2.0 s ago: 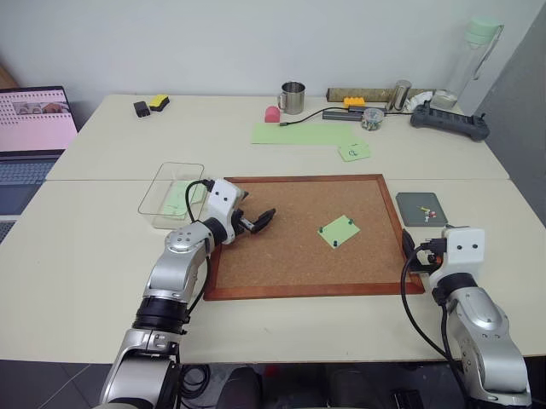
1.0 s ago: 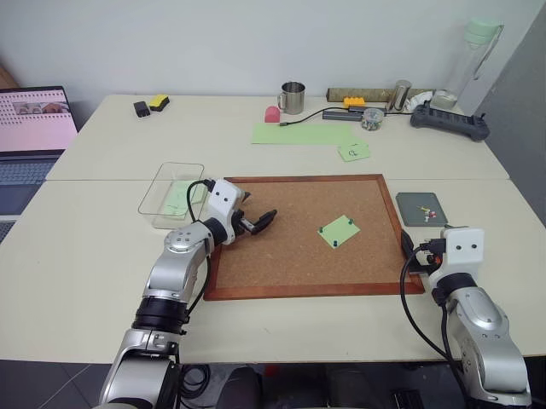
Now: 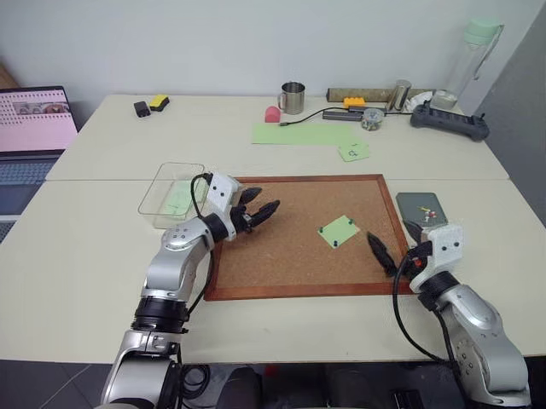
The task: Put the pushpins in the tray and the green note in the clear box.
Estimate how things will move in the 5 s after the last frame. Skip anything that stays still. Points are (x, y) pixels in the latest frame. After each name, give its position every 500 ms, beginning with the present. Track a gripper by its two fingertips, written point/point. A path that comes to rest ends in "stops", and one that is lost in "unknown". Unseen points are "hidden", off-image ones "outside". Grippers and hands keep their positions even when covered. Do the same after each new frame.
teal pushpin: (351, 222) (351, 222) (351, 222) (351, 222) hidden hidden hidden hidden hidden hidden (421, 208)
left gripper: (262, 188)/(280, 201) (282, 203)/(283, 205) (295, 226)/(297, 228) stops
right gripper: (368, 232)/(404, 220) (357, 229)/(389, 213) (342, 219)/(371, 204) (340, 221)/(360, 210) (346, 219)/(350, 216) (340, 196)/(342, 193) (364, 196)/(368, 193) (392, 193)/(396, 191) (383, 196)/(407, 191) (332, 235)/(349, 221) (322, 241)/(336, 230)

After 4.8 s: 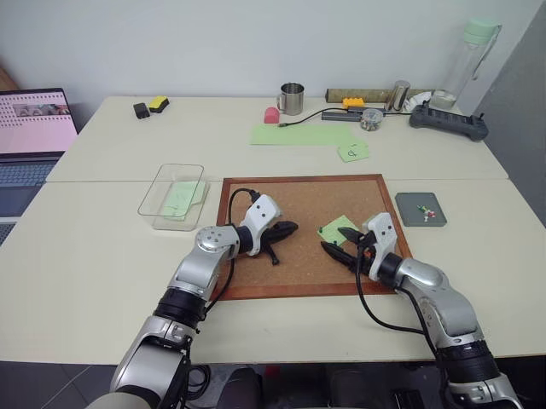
green paper note: (339, 231) (339, 231) (339, 230) (339, 230) (339, 232) (339, 232) (339, 232) (339, 232) (339, 231) (341, 222) (347, 211)
blue pushpin: (335, 244) hidden hidden hidden hidden hidden hidden (409, 206) stops
left gripper: (297, 224)/(299, 227) (297, 225)/(299, 227) (297, 225)/(299, 228) (297, 225)/(299, 228) (296, 225)/(298, 228) (296, 225)/(297, 228) (295, 226)/(297, 229) (294, 227)/(296, 229) (294, 227)/(296, 229) (296, 224)/(298, 227) (303, 209)/(310, 215)
right gripper: (321, 242)/(338, 228) (325, 241)/(334, 233) (328, 235)/(330, 232) (355, 206)/(358, 203) (395, 198)/(398, 196) (384, 210)/(391, 204) (341, 222)/(354, 213) (303, 233)/(321, 221) (309, 229)/(318, 222) (315, 212)/(318, 210) (323, 196)/(325, 194)

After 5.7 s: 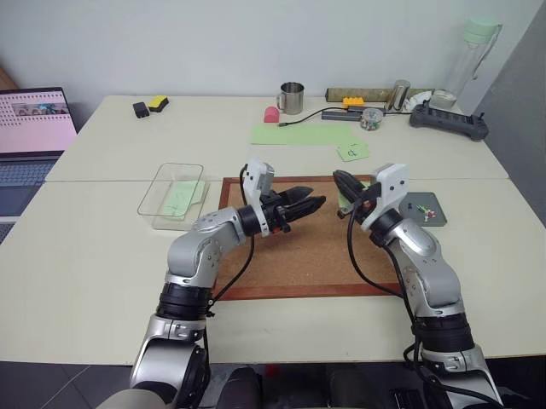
green paper note: (356, 196) (343, 195) (331, 195) (325, 196) (332, 200) (340, 204) (305, 189) (260, 171) (176, 145) (177, 193) (177, 194)
left gripper: (313, 189)/(326, 198) (319, 193)/(330, 201) (322, 196)/(327, 202) (325, 199)/(327, 202) (333, 202)/(335, 204) (340, 204)/(343, 207) (305, 190)/(308, 193) (260, 171)/(263, 173) (177, 147)/(181, 148) (177, 170)/(182, 169) (234, 167)/(263, 189)
right gripper: (333, 174)/(335, 171) (322, 172)/(324, 170) (312, 172)/(315, 168) (317, 174)/(319, 171) (369, 186)/(372, 183) (421, 199)/(424, 195) (394, 197)/(408, 186) (369, 187)/(385, 175) (334, 187)/(349, 173) (331, 192)/(346, 177) (352, 196)/(370, 181)

